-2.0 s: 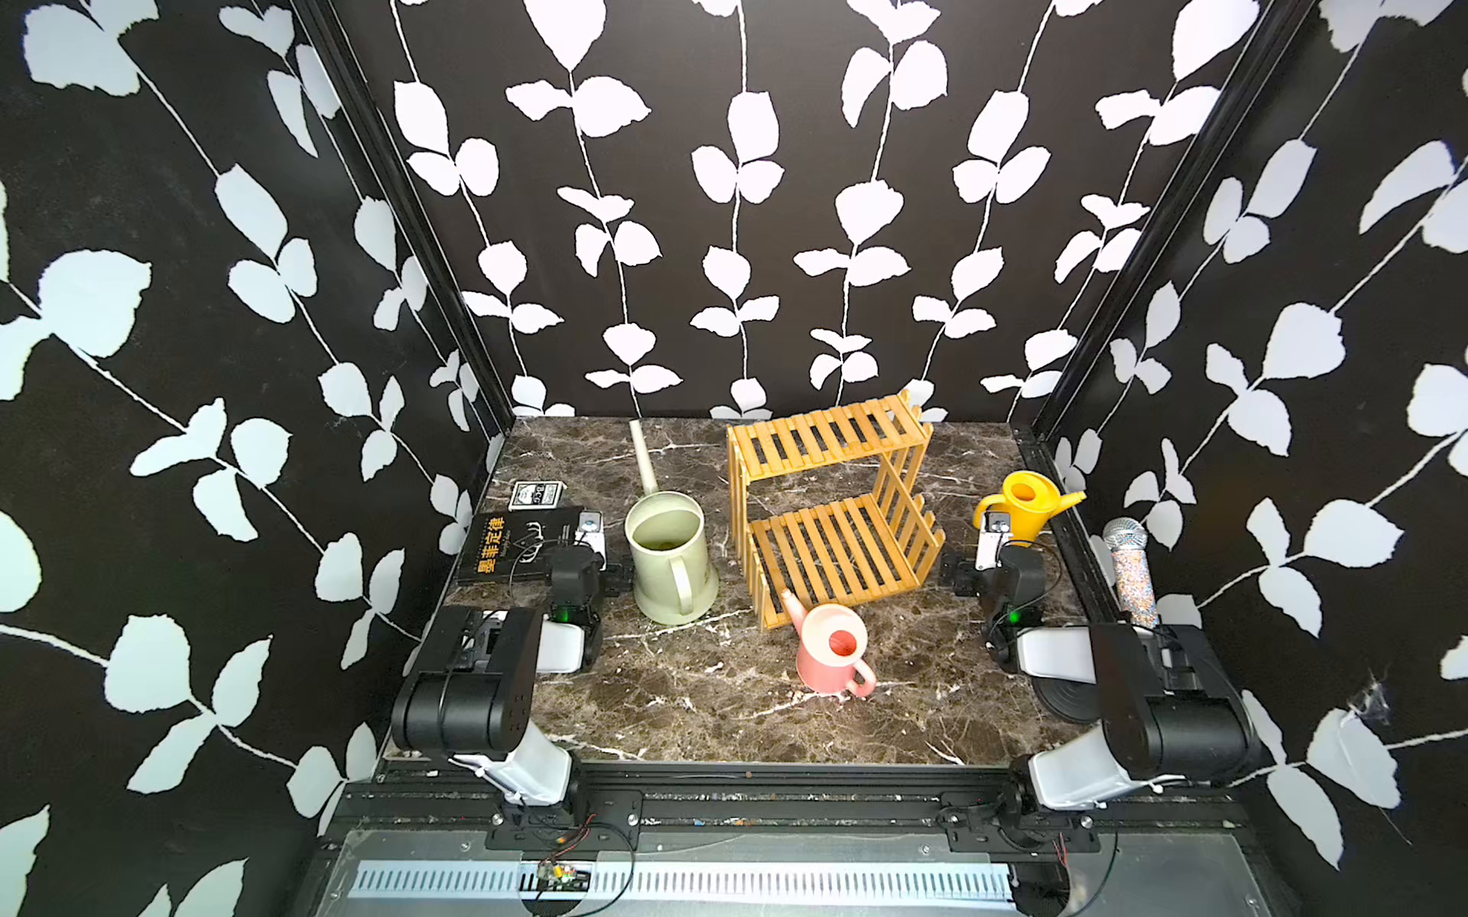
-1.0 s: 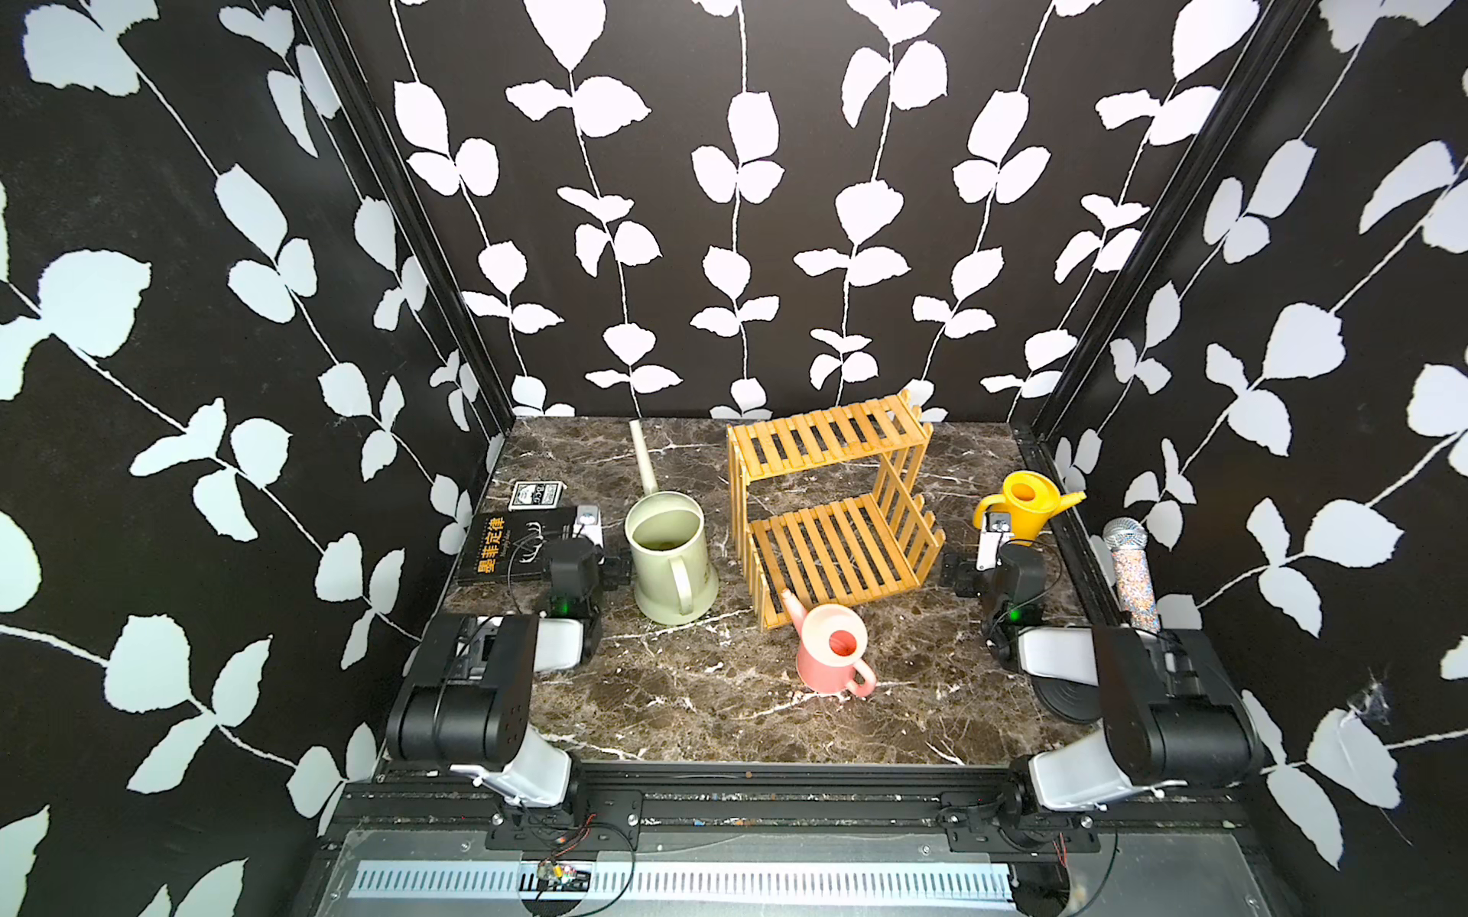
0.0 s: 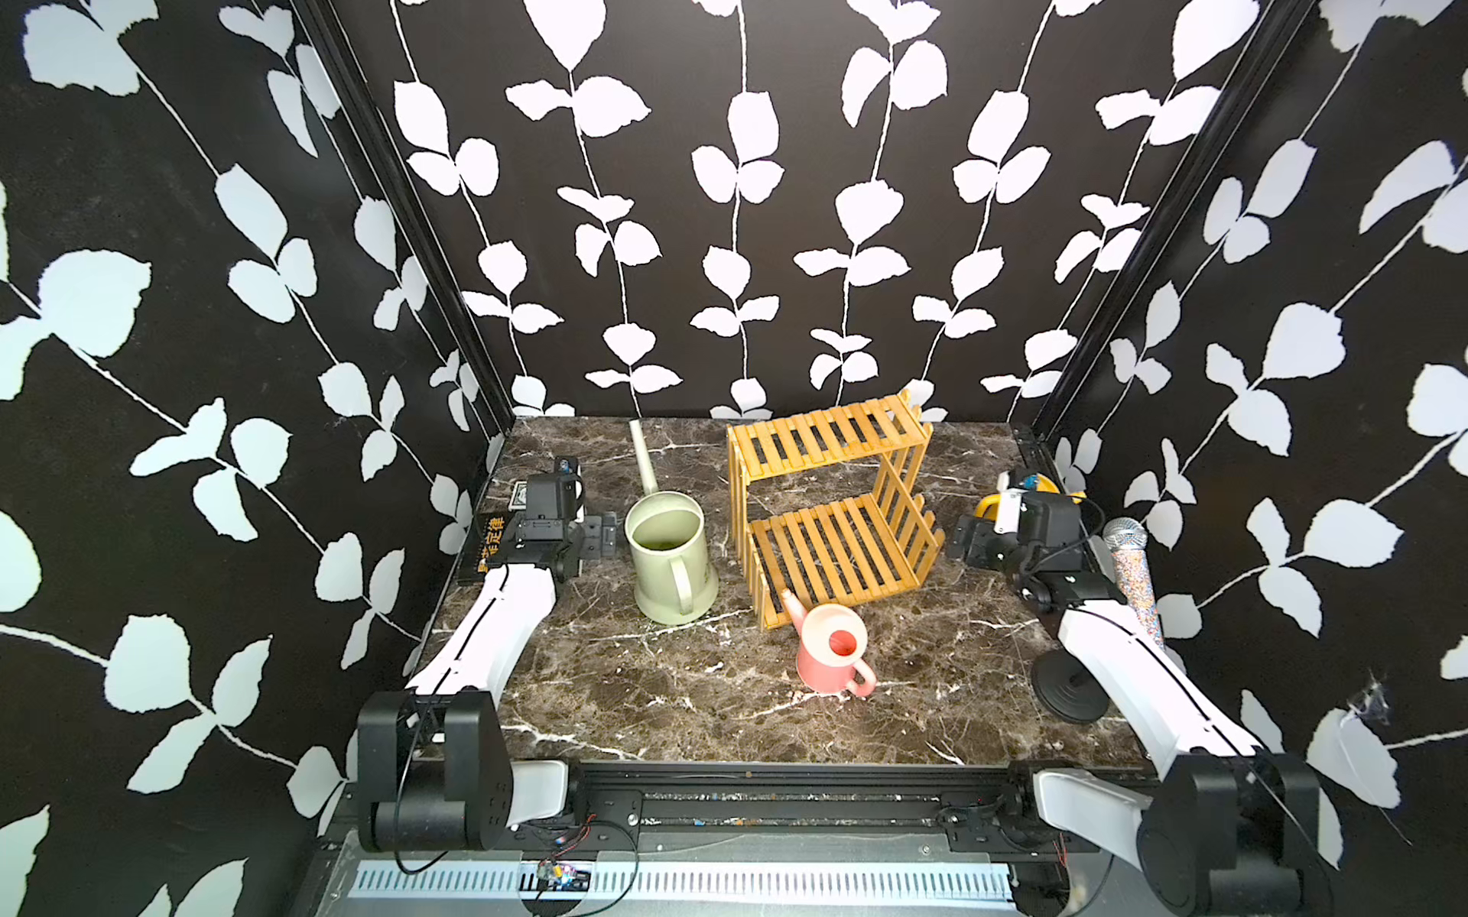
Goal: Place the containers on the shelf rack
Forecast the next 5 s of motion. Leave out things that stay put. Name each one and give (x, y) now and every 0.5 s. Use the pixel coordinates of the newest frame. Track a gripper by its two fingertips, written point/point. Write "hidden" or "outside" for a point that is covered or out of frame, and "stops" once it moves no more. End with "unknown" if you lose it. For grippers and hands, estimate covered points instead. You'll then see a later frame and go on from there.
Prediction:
wooden two-tier shelf rack: (833, 507) (833, 507) (831, 507) (828, 498) (825, 487) (809, 458) stops
robot's left gripper: (544, 525)/(602, 525) (547, 526)/(605, 525) (546, 526)/(604, 526) (545, 528)/(603, 527) (545, 527)/(603, 525) (545, 527)/(603, 525) (545, 527)/(603, 525) (546, 527)/(604, 525) (547, 526)/(605, 525) (554, 526)/(611, 530) (576, 534)/(630, 543)
robot's right gripper: (945, 522)/(996, 533) (905, 520)/(942, 520) (902, 521)/(920, 520) (911, 519)/(916, 519) (902, 512)/(908, 512) (885, 485)/(891, 486) (876, 472)/(882, 472) (877, 470)/(882, 470) (876, 465)/(894, 466) (835, 477)/(865, 480) (699, 549)/(740, 535)

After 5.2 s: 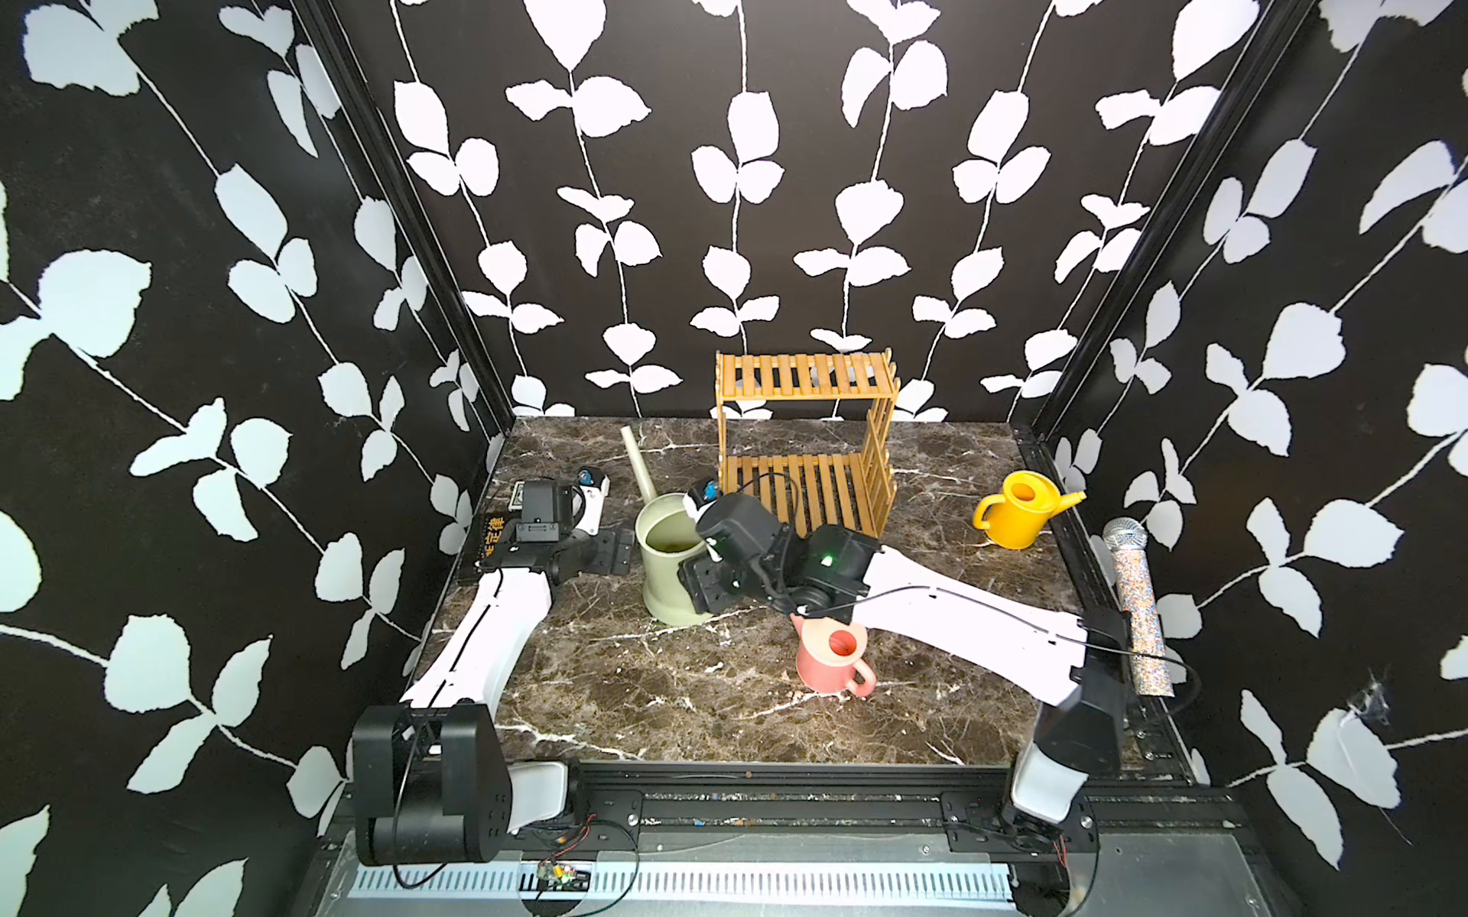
green watering can: (677, 552) (677, 552) (677, 552) (676, 552) (674, 552) (679, 546) (737, 503) (800, 503) (860, 534) (855, 534) (848, 523)
robot's left gripper: (582, 535)/(635, 544) (576, 533)/(630, 542) (547, 528)/(605, 533) (545, 527)/(603, 532) (545, 526)/(603, 531) (543, 527)/(601, 532) (546, 529)/(603, 534) (589, 516)/(642, 526) (627, 515)/(673, 533) stops
robot's right gripper: (682, 576)/(720, 559) (679, 582)/(714, 563) (682, 575)/(710, 561) (687, 571)/(702, 563) (688, 569)/(698, 564) (697, 563)/(707, 558) (747, 528)/(758, 523) (844, 532)/(855, 526) (883, 562)/(894, 557) (870, 553)/(880, 549) (869, 539)/(880, 537)

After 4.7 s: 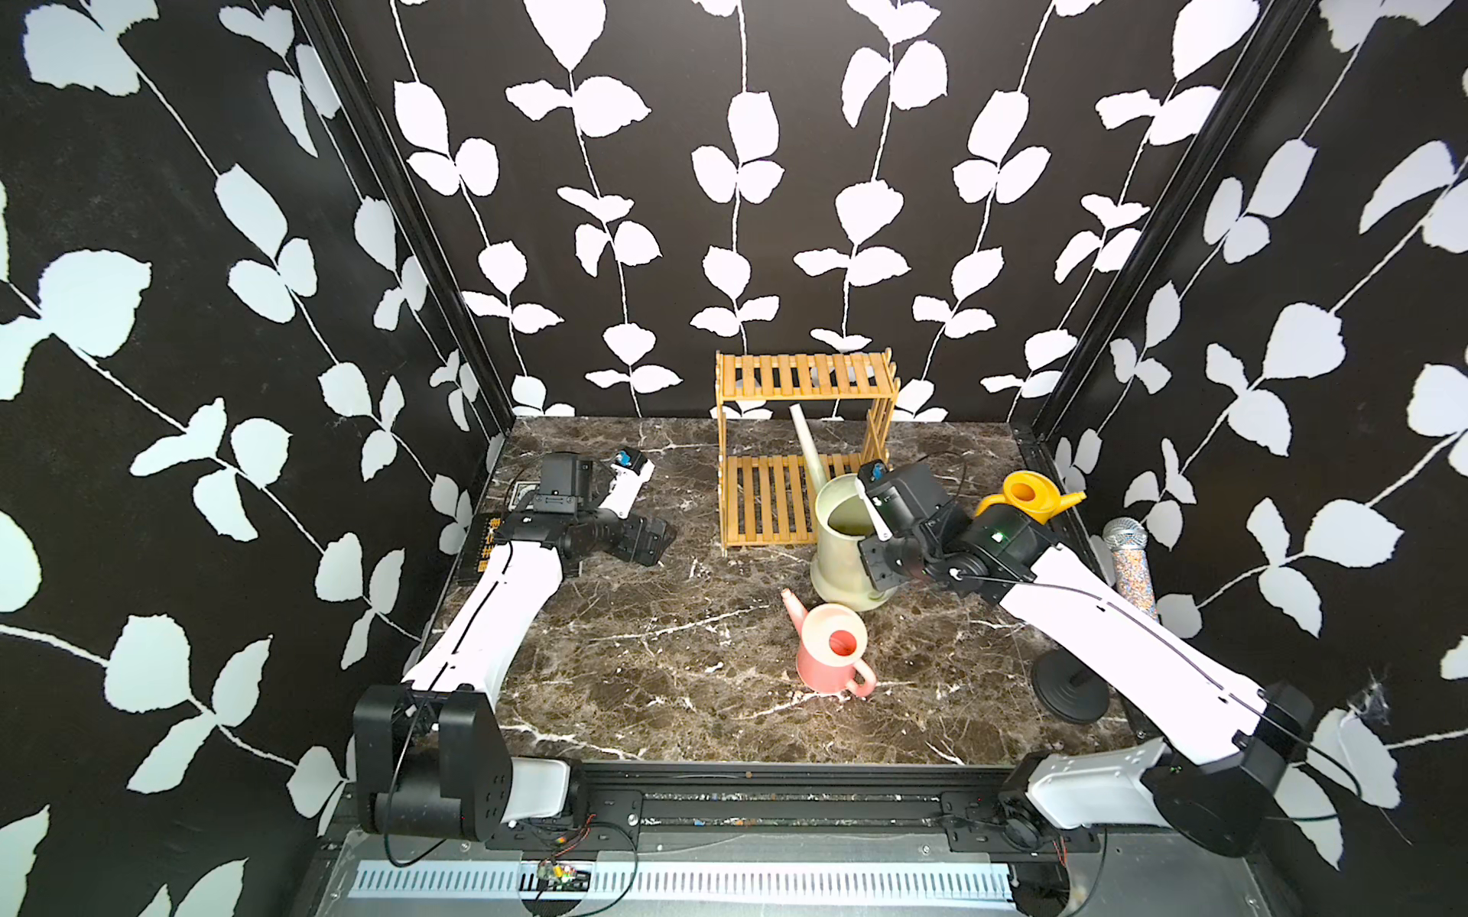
green watering can: (853, 534) (844, 516) (833, 506) (826, 493) (819, 476) (806, 464) stops
robot's right gripper: (869, 551)/(879, 548) (861, 532)/(871, 530) (850, 520)/(860, 518) (840, 515)/(850, 514) (827, 493)/(837, 492) (812, 477)/(822, 476) (805, 476)/(815, 475) (805, 473)/(815, 473) (802, 470)/(812, 470) (797, 470)/(817, 470) (802, 467)/(833, 466)

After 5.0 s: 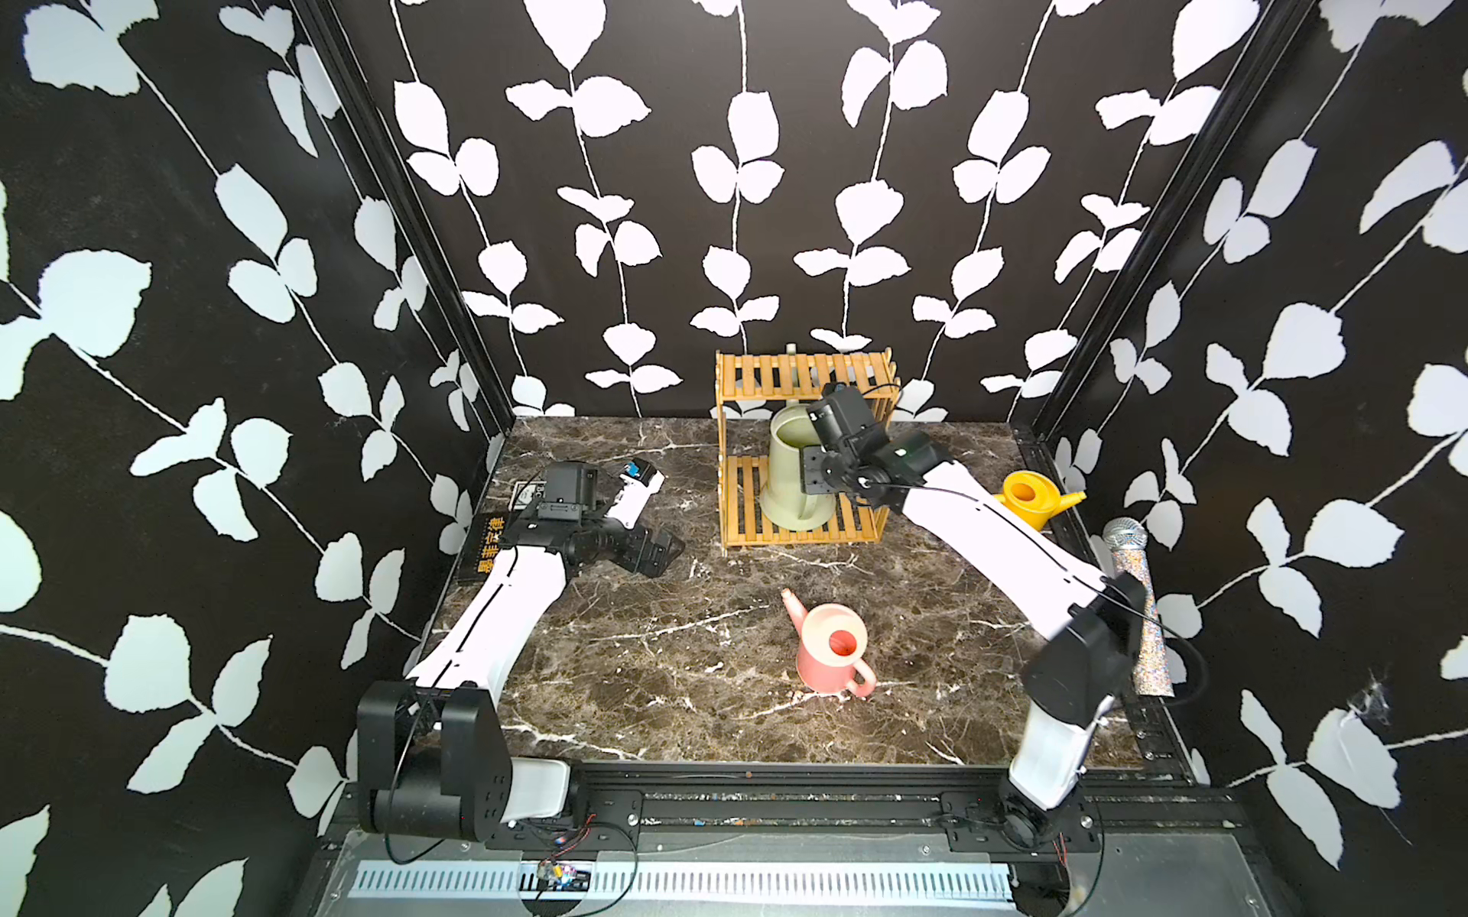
pink watering can: (830, 646) (830, 646) (830, 646) (830, 646) (830, 646) (830, 646) (830, 646) (832, 641) (832, 631) (831, 620) (830, 598)
robot's left gripper: (642, 526)/(684, 547) (657, 520)/(694, 553) (693, 515)/(726, 551) (690, 513)/(732, 533) (684, 510)/(727, 530) (681, 509)/(724, 528) (681, 509)/(724, 528) (700, 521)/(732, 552) (722, 552)/(739, 593) (728, 546)/(745, 586) (728, 516)/(751, 554)
robot's right gripper: (804, 467)/(836, 467) (827, 509)/(884, 506) (856, 592)/(907, 586) (848, 651)/(900, 635) (804, 639)/(857, 615) (841, 679)/(891, 656) (854, 681)/(877, 672) (853, 678)/(865, 673) (851, 672)/(859, 669) (851, 666)/(858, 663) (849, 638)/(857, 635)

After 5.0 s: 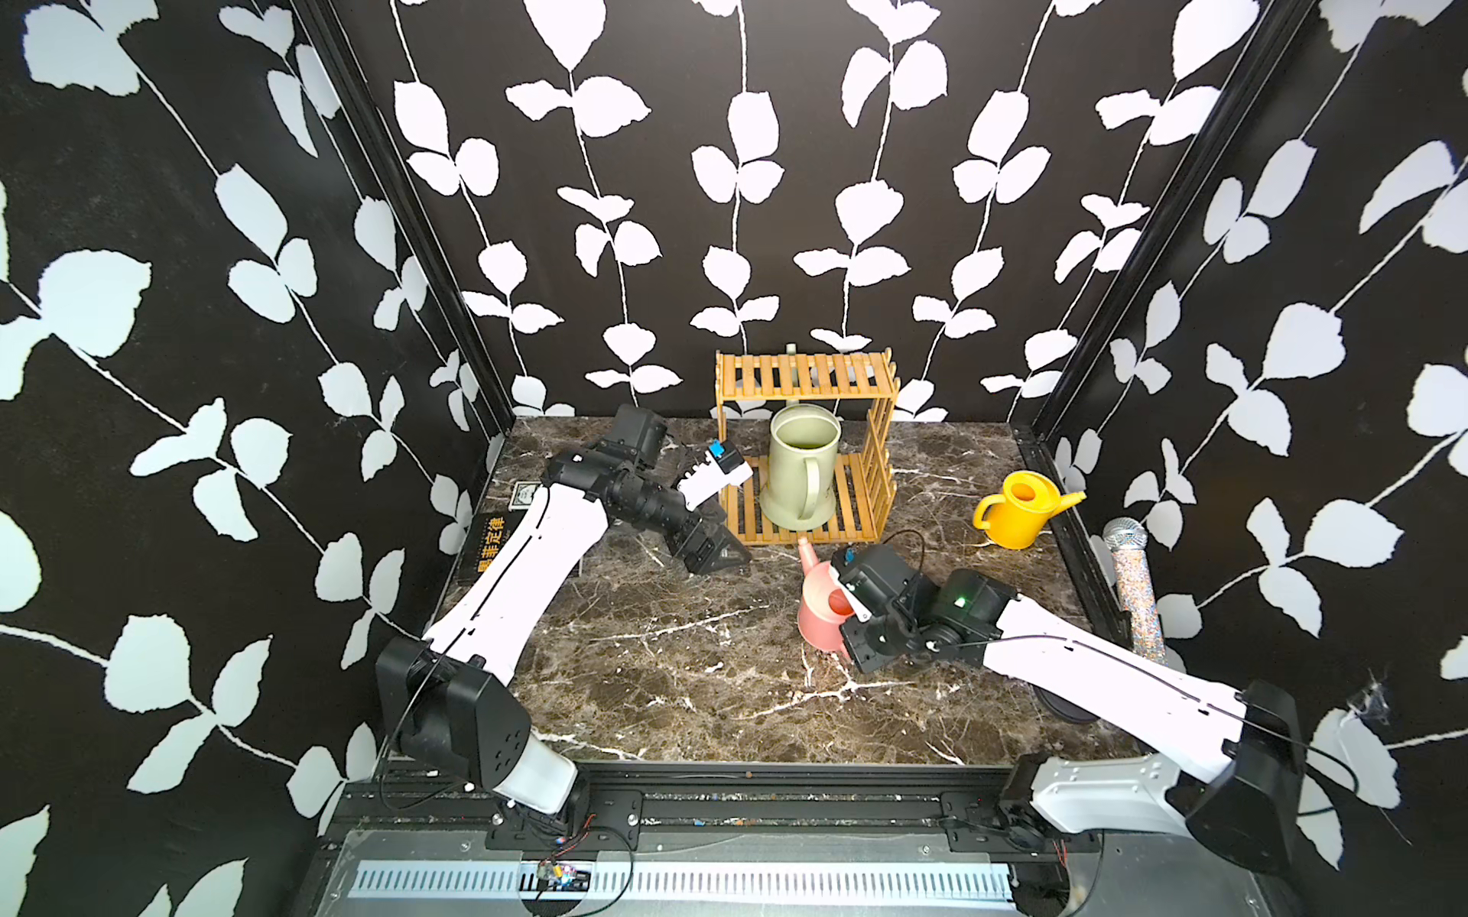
pink watering can: (830, 603) (822, 521) (797, 432) (781, 371) (775, 350) (770, 343) (763, 335) stops
robot's left gripper: (728, 520)/(750, 558) (715, 456)/(750, 494) (675, 422)/(721, 457) (652, 434)/(700, 463) (655, 424)/(704, 453) (659, 426)/(707, 455) stops
robot's right gripper: (849, 642)/(857, 638) (849, 570)/(857, 566) (800, 458)/(809, 456) (789, 405)/(797, 404) (778, 392)/(786, 392) (773, 384)/(785, 384) (772, 379)/(777, 379) (758, 380)/(780, 380) (752, 379)/(781, 377) (756, 364)/(765, 363) (748, 369)/(756, 368)

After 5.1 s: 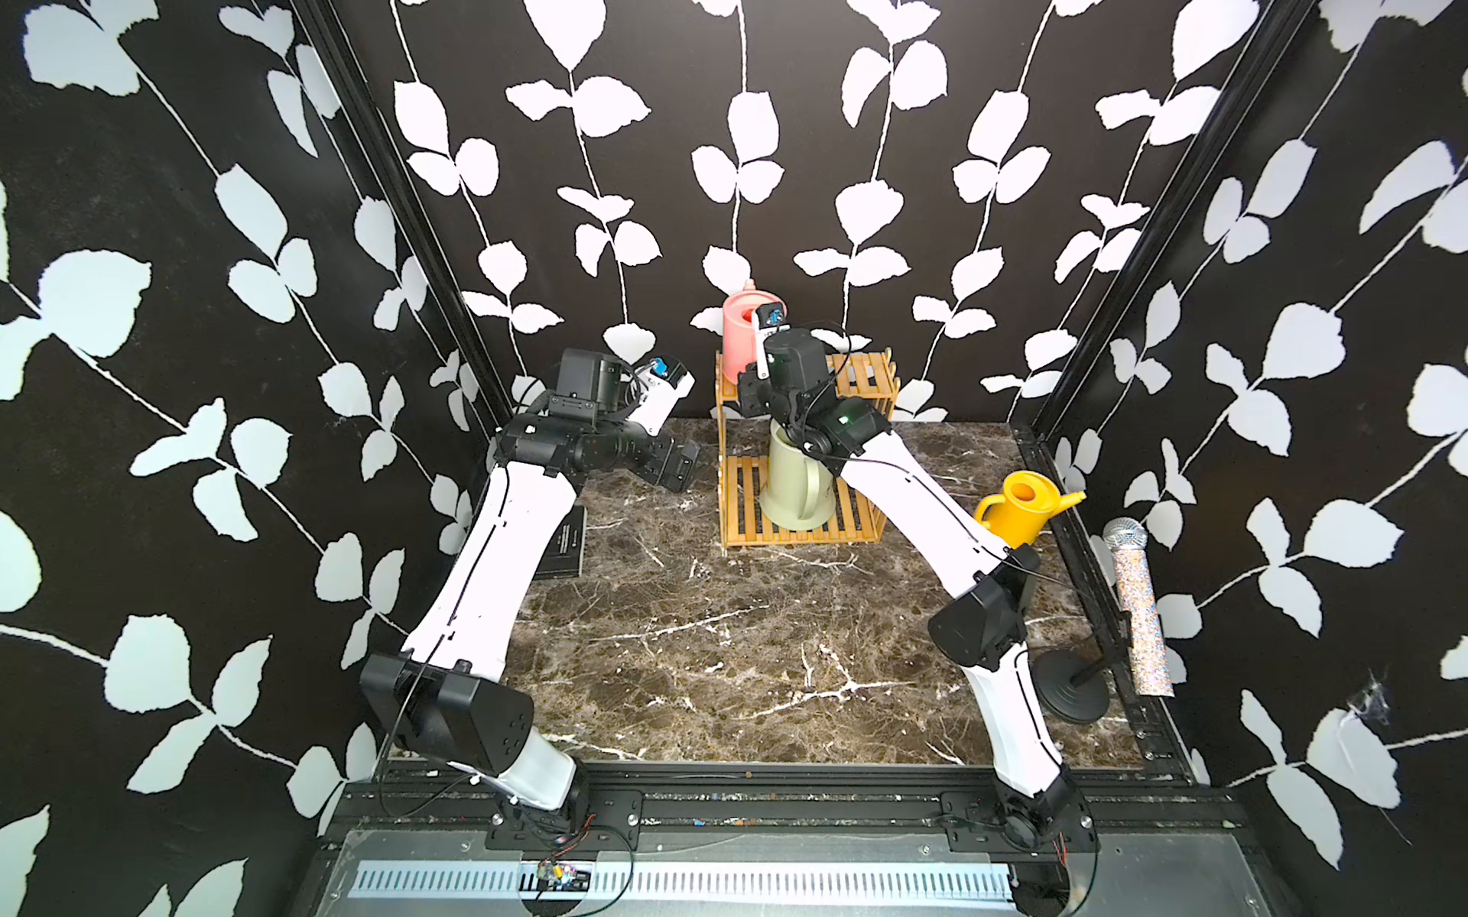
robot's left gripper: (663, 435)/(711, 461) (664, 435)/(711, 461) (664, 435)/(711, 460) (668, 442)/(714, 467) (681, 438)/(725, 464) (713, 432)/(755, 456) (774, 436)/(814, 463) (801, 461)/(839, 491) stops
robot's right gripper: (746, 370)/(754, 369) (753, 377)/(761, 376) (746, 378)/(769, 373) (767, 387)/(804, 380) (848, 420)/(908, 418) (908, 461)/(969, 476) (946, 502)/(998, 533) (957, 511)/(1000, 548) (965, 501)/(997, 533) (974, 505)/(995, 528) (986, 517)/(991, 523)

